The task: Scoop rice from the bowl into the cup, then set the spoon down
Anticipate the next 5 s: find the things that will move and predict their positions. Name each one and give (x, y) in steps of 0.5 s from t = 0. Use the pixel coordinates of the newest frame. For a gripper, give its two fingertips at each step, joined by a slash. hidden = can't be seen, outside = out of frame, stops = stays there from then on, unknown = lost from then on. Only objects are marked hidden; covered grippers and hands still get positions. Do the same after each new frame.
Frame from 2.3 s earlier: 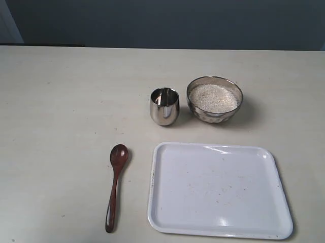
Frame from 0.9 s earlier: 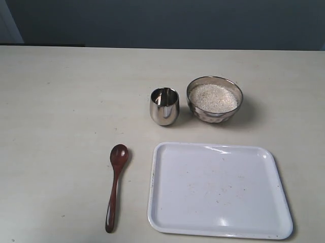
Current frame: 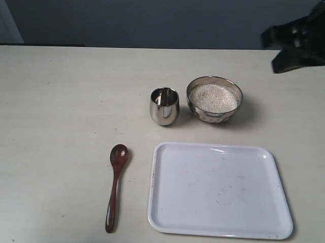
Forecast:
dark wooden spoon: (116, 186) (116, 186) (116, 186) (116, 186) (116, 186) (116, 186) (116, 186) (115, 186) (112, 187) (116, 186) (135, 141)
robot's right gripper: (276, 69)/(276, 69) (172, 121)/(172, 121) (99, 133)/(126, 124) (83, 190)/(114, 182) (85, 214)/(116, 207) (89, 214)/(119, 208) (89, 214)/(119, 208) (92, 215)/(118, 209) (102, 215)/(112, 213) (115, 214)/(125, 211) (142, 169)/(152, 163)

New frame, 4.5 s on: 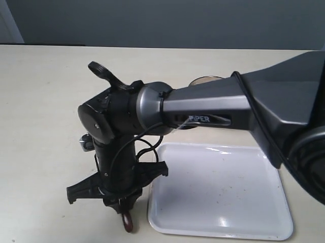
dark wooden spoon: (116, 186) (135, 141) (210, 62) (226, 74) (243, 85) (255, 94) (251, 91) (247, 89) (243, 87) (241, 92) (239, 100)
robot's right gripper: (115, 214)/(125, 211) (142, 169)/(152, 163) (218, 82)/(226, 77) (260, 52)/(267, 44) (281, 99)/(284, 90) (277, 99)/(279, 91) (271, 92)/(272, 84) (270, 96)/(271, 88) (265, 90)/(265, 82) (262, 98)/(262, 90) (260, 106)/(260, 98)

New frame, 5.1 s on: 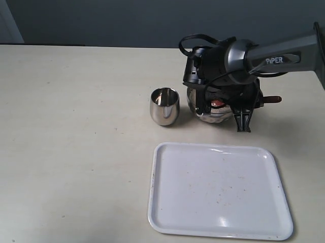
dark wooden spoon: (238, 102) (235, 101) (239, 100) (238, 103) (238, 101) (234, 101) (232, 97) (228, 99) (221, 95) (207, 91) (201, 91)
robot's right gripper: (260, 106)/(260, 99) (253, 110)/(253, 102) (261, 108)/(262, 101) (259, 116)/(260, 108) (257, 119)/(259, 112) (253, 117)/(255, 110) (249, 113)/(252, 106) (246, 115)/(249, 109) (235, 106)/(238, 100) (224, 107)/(227, 100) (218, 109)/(221, 102)

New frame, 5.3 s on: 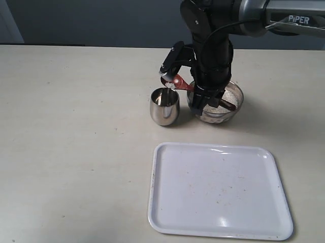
dark wooden spoon: (197, 92) (197, 88) (197, 85) (195, 87) (194, 86) (190, 87) (186, 89) (198, 94) (220, 103) (242, 112) (247, 132)
robot's right gripper: (214, 107)/(217, 100) (213, 104)/(216, 97) (216, 98)/(219, 91) (210, 99)/(212, 92) (213, 96)/(215, 88) (208, 99)/(210, 91) (207, 99)/(209, 91) (205, 104)/(209, 97) (217, 98)/(225, 97) (237, 134)/(246, 134) (240, 161)/(250, 163)

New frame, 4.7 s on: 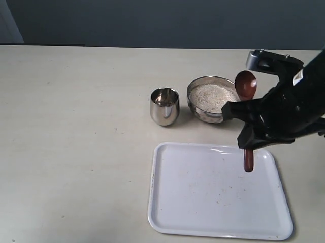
dark wooden spoon: (247, 119) (246, 140) (244, 166) (243, 181) (242, 187) stops
robot's right gripper: (239, 144)/(248, 145) (239, 164)/(248, 165) (235, 186)/(245, 188) (237, 205)/(246, 206) (235, 205)/(248, 208) (235, 180)/(253, 182) (286, 98)/(286, 98) outside outside outside outside

